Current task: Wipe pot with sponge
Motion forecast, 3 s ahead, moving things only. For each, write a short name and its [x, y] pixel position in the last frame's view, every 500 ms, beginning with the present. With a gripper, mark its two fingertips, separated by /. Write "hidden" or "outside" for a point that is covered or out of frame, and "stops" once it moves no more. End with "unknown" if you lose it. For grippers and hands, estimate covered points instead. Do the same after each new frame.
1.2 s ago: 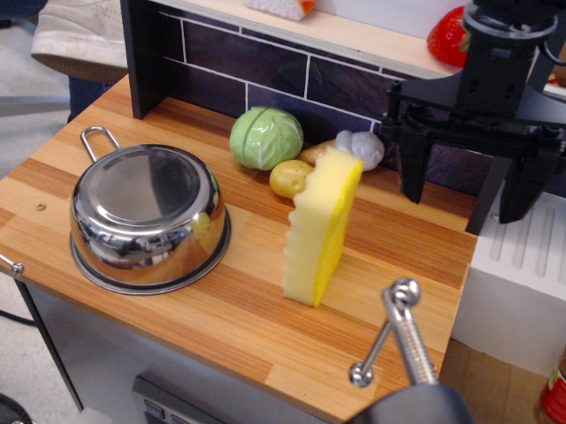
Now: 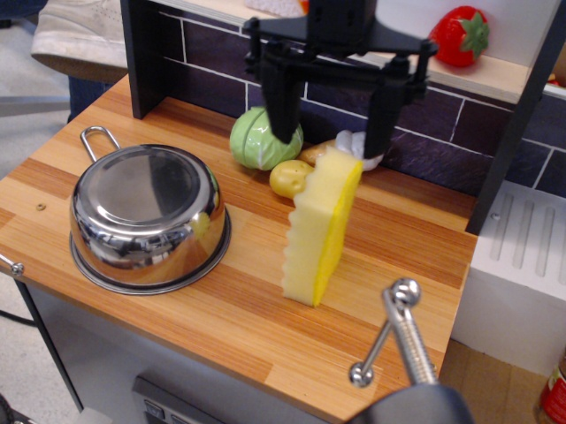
yellow sponge: [321, 226] [321, 226] [319, 226] [302, 225] [255, 207] [202, 185] [159, 170]
black gripper: [284, 142]/[372, 159] [283, 178]/[364, 196] [288, 192]/[354, 210] [280, 192]/[319, 205] [228, 170]/[260, 180] [168, 144]/[197, 153] [115, 131]/[141, 138]

